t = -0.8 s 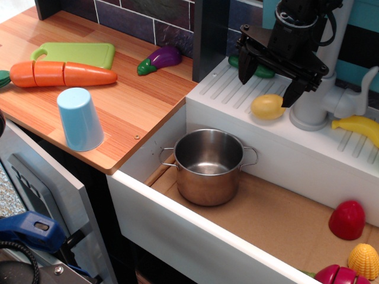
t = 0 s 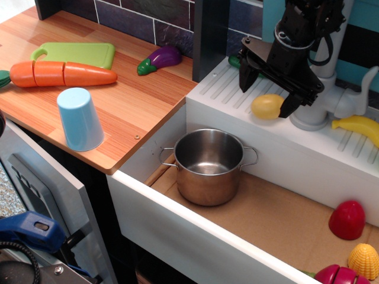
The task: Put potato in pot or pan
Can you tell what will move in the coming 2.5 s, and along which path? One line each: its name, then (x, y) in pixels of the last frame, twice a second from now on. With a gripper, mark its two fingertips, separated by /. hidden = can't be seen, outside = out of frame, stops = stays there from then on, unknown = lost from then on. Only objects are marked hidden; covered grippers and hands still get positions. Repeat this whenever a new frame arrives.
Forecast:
yellow toy potato: (268, 106) (268, 106) (268, 106) (257, 108) (239, 110) (224, 112)
black robot gripper: (243, 91)/(282, 117) (248, 91)/(285, 115) (246, 102)/(281, 122) (237, 111)/(270, 130) (220, 114)/(250, 132) (207, 116)/(235, 134)

